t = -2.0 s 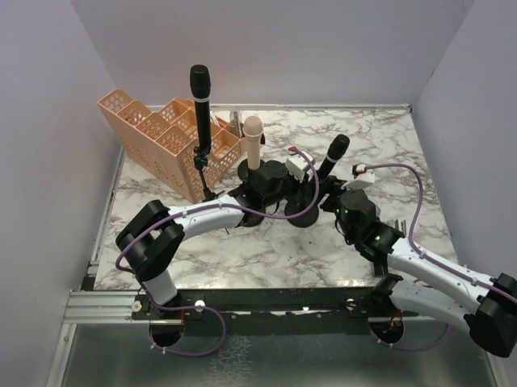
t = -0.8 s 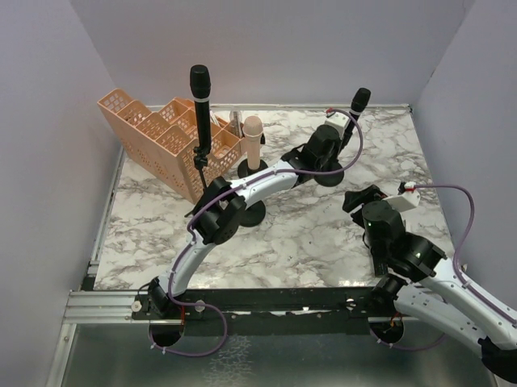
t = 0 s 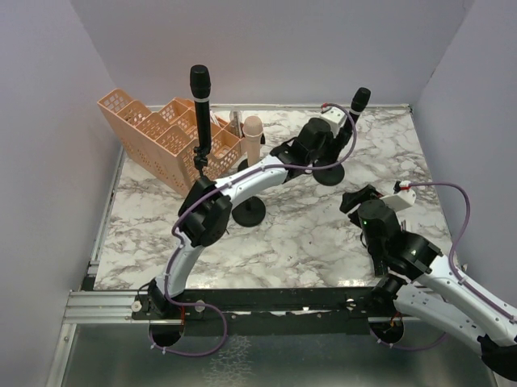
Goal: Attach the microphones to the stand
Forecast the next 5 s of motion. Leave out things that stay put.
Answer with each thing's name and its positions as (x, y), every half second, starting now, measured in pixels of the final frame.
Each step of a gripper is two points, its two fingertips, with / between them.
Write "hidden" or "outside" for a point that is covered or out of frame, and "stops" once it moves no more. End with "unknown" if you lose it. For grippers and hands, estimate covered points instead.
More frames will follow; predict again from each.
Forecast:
empty black microphone stand: (254, 161) (254, 161) (254, 161) (254, 161) (254, 161) (256, 165) (270, 185) (283, 204) (292, 217) stops
robot's left gripper: (323, 142)/(339, 149) (327, 127)/(344, 139) (276, 165)/(293, 183) (231, 185)/(253, 195) (215, 185)/(240, 193) (216, 187)/(241, 195) (226, 189)/(250, 198) (243, 197)/(264, 205) (248, 199)/(268, 207) (248, 198)/(269, 207) (244, 204)/(265, 212)
robot's right gripper: (346, 193)/(361, 204) (335, 194)/(352, 203) (312, 179)/(331, 188) (260, 136)/(283, 137) (242, 135)/(261, 131) (253, 138)/(258, 136) (278, 144)/(282, 143) (298, 178)/(301, 176) (292, 204)/(304, 191) (301, 199)/(317, 188) (297, 225)/(309, 219)

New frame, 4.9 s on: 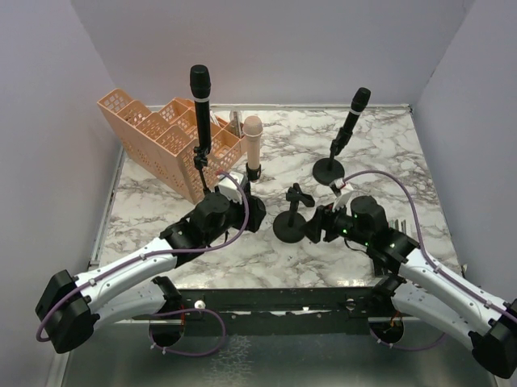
empty black microphone stand: (292, 217) (292, 217) (292, 216) (291, 221) (288, 223) (288, 223) (286, 220) (283, 208) (283, 204) (284, 209) (286, 212)
robot's left gripper: (245, 203)/(265, 211) (247, 205)/(267, 213) (255, 209)/(273, 217) (275, 218)/(288, 231) (282, 227)/(288, 237) (288, 229)/(290, 233) (290, 229)/(292, 232) (287, 214)/(289, 215) (289, 210)/(291, 211) (292, 216)/(294, 219) (295, 222)/(296, 224)
robot's right gripper: (299, 227)/(311, 222) (289, 207)/(300, 201) (291, 202)/(296, 200) (291, 204)/(295, 202) (286, 202)/(289, 201) (285, 204)/(288, 202) (285, 206)/(289, 202) (281, 202)/(291, 195) (276, 193)/(284, 190) (286, 196)/(286, 195) (286, 209)/(289, 196)

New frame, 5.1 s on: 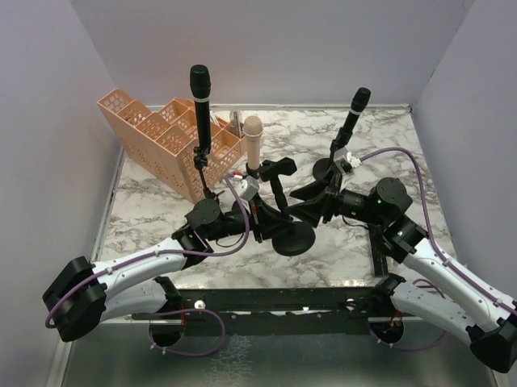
empty black microphone stand: (286, 212) (289, 208) (290, 210) (291, 207) (294, 194) (296, 187) (296, 188) (305, 210) (302, 202) (299, 194) (299, 196)
robot's left gripper: (294, 220)/(295, 222) (296, 216)/(297, 218) (296, 219)/(298, 221) (298, 229)/(298, 232) (298, 201)/(300, 203) (300, 195)/(302, 197) (300, 197)/(302, 199) (311, 215)/(312, 218) (308, 211)/(309, 214) (299, 201)/(301, 203) (306, 219)/(307, 222)
robot's right gripper: (285, 207)/(290, 193) (282, 195)/(289, 188) (284, 196)/(285, 195) (288, 209)/(288, 206) (288, 181)/(300, 173) (286, 177)/(297, 173) (290, 175)/(293, 173) (295, 200)/(297, 195) (288, 190)/(298, 175) (297, 179)/(302, 176) (298, 201)/(302, 193)

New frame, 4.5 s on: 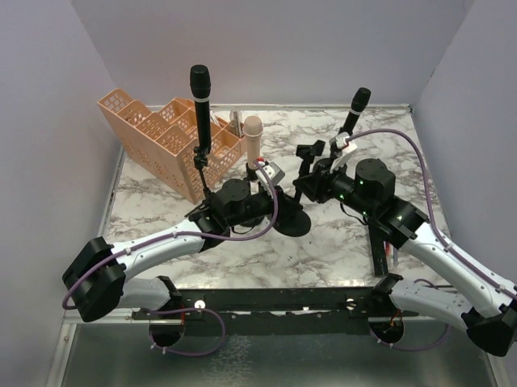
empty black microphone stand: (299, 194) (299, 196) (298, 197) (295, 193) (293, 193) (294, 198) (295, 203) (295, 203) (296, 201) (294, 209) (292, 220)
robot's left gripper: (299, 201)/(301, 203) (306, 219)/(307, 222) (303, 210)/(304, 212) (298, 200)/(300, 202) (298, 201)/(300, 203) (300, 219)/(301, 222) (300, 215)/(301, 218) (298, 216)/(299, 219) (295, 224)/(296, 227) (291, 219)/(297, 230) (289, 201)/(299, 216)
robot's right gripper: (297, 179)/(302, 176) (298, 201)/(303, 193) (293, 185)/(306, 175) (294, 181)/(305, 177) (292, 184)/(296, 181) (295, 203)/(296, 199) (290, 195)/(299, 179) (293, 172)/(297, 168) (301, 151)/(306, 149) (302, 152)/(306, 150) (290, 177)/(293, 174)

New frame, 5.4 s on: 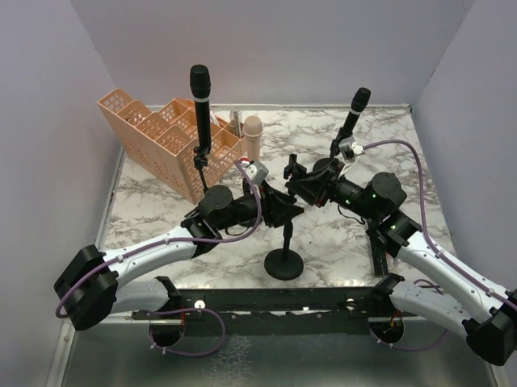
empty black microphone stand: (288, 226) (291, 226) (291, 215) (291, 208) (292, 210) (290, 210) (289, 206) (291, 209) (294, 210) (297, 207) (301, 203)
robot's left gripper: (298, 200)/(304, 208) (306, 197)/(306, 198) (305, 177)/(305, 178) (305, 179)/(305, 180) (305, 180)/(306, 181) (306, 181)/(306, 182) (304, 178)/(304, 179) (307, 181)/(307, 182) (307, 181)/(307, 182) (301, 179)/(307, 187) (286, 207)/(297, 222)
robot's right gripper: (287, 181)/(290, 178) (290, 184)/(299, 173) (294, 205)/(304, 194) (284, 203)/(294, 194) (287, 200)/(297, 188) (290, 207)/(301, 198) (279, 201)/(289, 193) (284, 205)/(291, 198) (287, 213)/(291, 207) (289, 210)/(290, 208) (298, 199)/(300, 197)

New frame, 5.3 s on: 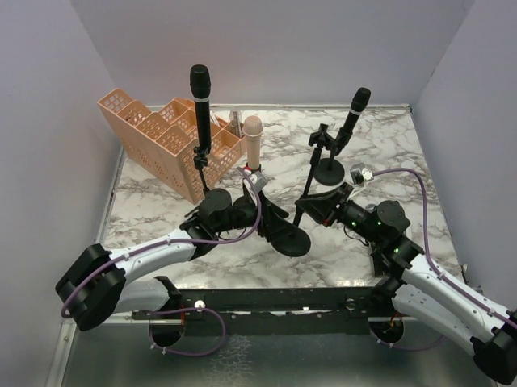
empty black microphone stand: (303, 202) (302, 197) (303, 196) (303, 195) (302, 189) (301, 196) (299, 199) (299, 181) (299, 169) (305, 171) (309, 173)
robot's left gripper: (290, 215)/(299, 228) (303, 219)/(304, 221) (303, 221)/(304, 223) (304, 217)/(304, 219) (299, 203)/(300, 205) (301, 222)/(301, 223) (300, 225)/(300, 227) (297, 203)/(298, 205) (291, 191)/(292, 192) (299, 194)/(300, 195) (306, 205)/(306, 206)
robot's right gripper: (298, 198)/(300, 196) (297, 193)/(299, 192) (294, 196)/(301, 187) (293, 203)/(299, 191) (308, 204)/(313, 192) (301, 198)/(307, 193) (295, 201)/(296, 197) (296, 182)/(299, 181) (294, 170)/(306, 172) (292, 171)/(306, 161) (300, 188)/(301, 177)

